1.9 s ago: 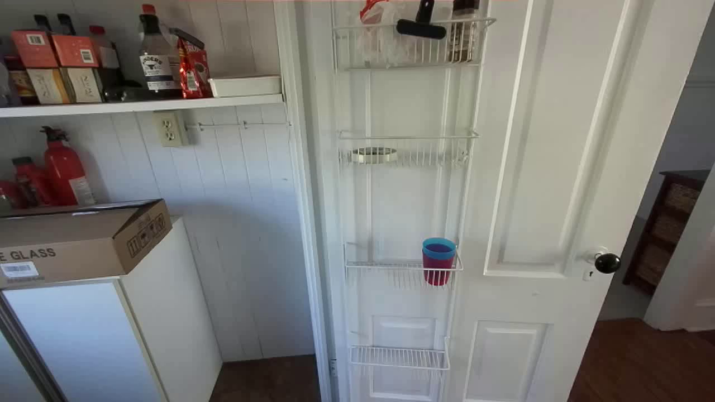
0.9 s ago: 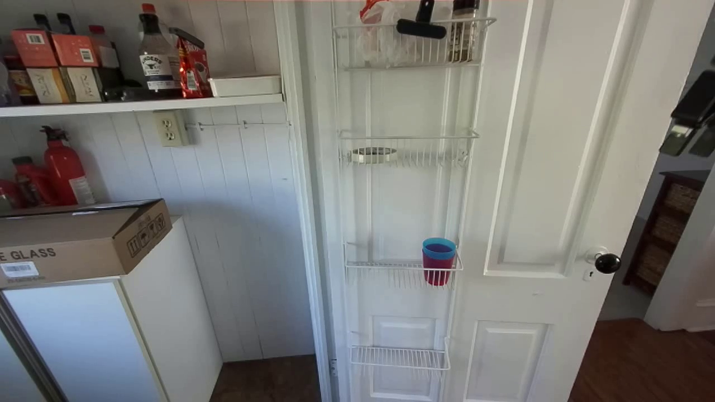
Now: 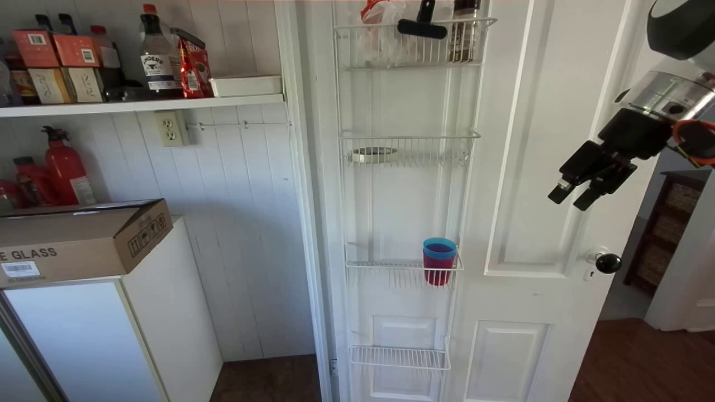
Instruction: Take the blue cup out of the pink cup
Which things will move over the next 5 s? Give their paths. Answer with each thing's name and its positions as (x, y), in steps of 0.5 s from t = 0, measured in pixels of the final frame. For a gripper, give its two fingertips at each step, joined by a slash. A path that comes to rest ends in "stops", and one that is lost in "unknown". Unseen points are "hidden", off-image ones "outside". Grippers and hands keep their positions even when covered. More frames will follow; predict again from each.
gripper: (576, 207)/(552, 201) (556, 225)/(529, 213) (514, 241)/(486, 227) (492, 252)/(465, 240) (474, 247)/(447, 236) (464, 246)/(451, 240) (466, 248)/(447, 238) (456, 247)/(450, 243) (453, 246)/(453, 245) (456, 243)/(456, 243) (462, 247)/(449, 239)

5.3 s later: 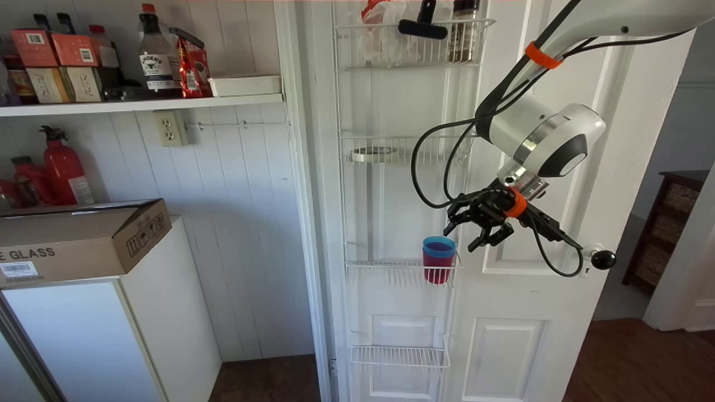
blue cup: (438, 257) (438, 257) (438, 257) (434, 255) (418, 249) stops
pink cup: (437, 265) (437, 265) (437, 265) (433, 263) (418, 257) stops
gripper: (468, 249)/(445, 235) (458, 248)/(448, 242) (464, 252)/(443, 238) (459, 255)/(449, 248) (461, 268)/(460, 267) (470, 266)/(460, 260) (476, 257)/(450, 243) (468, 233)/(441, 220) (462, 232)/(436, 218) (449, 230)/(428, 215) (448, 247)/(428, 231)

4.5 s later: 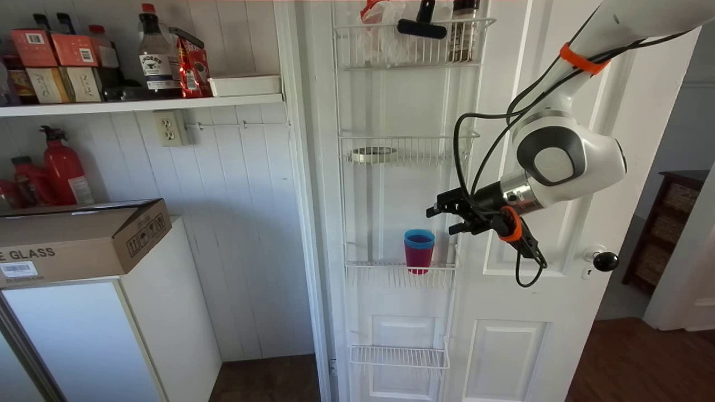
blue cup: (419, 248) (419, 248) (421, 248) (423, 247) (425, 245) (428, 243) (431, 245) (433, 248) (435, 250) (437, 252) (443, 253)
pink cup: (419, 256) (419, 256) (420, 255) (421, 255) (422, 253) (423, 250) (427, 252) (430, 255) (431, 257) (433, 259) (438, 261)
gripper: (448, 232)/(427, 216) (449, 247)/(428, 231) (447, 249)/(425, 230) (443, 253)/(427, 239) (443, 244)/(439, 241) (446, 244)/(444, 243) (448, 243)/(446, 242) (450, 243)/(447, 242) (451, 244)/(450, 243) (452, 248)/(451, 247) (461, 249)/(459, 249)

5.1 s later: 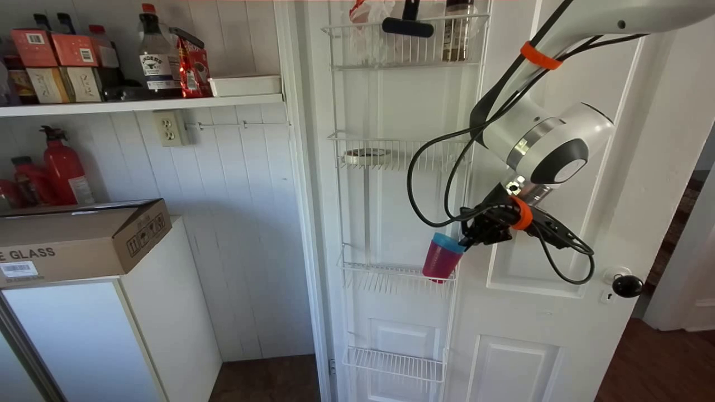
blue cup: (445, 254) (445, 251) (444, 243) (432, 228) (414, 229) (408, 240) (403, 243) (400, 259) (379, 260) stops
gripper: (461, 248)/(460, 248) (462, 246)/(461, 246) (458, 236)/(457, 236) (447, 218)/(445, 218) (432, 223)/(431, 222) (426, 239)/(424, 238) (422, 233)/(421, 233) (423, 233)/(420, 232) (431, 236)/(414, 229) (439, 238)/(411, 225) (460, 251)/(431, 242)

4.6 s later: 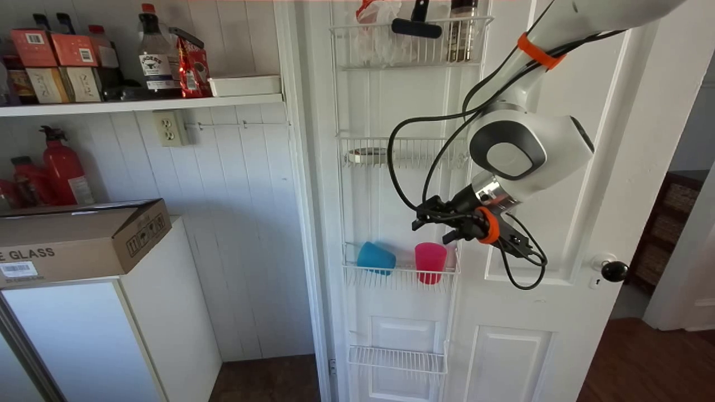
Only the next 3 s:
gripper: (442, 241)/(413, 228) (465, 254)/(436, 245) (478, 254)/(449, 246) (497, 257)/(465, 247) (512, 244)/(479, 233) (511, 236)/(477, 222) (512, 228)/(477, 212)

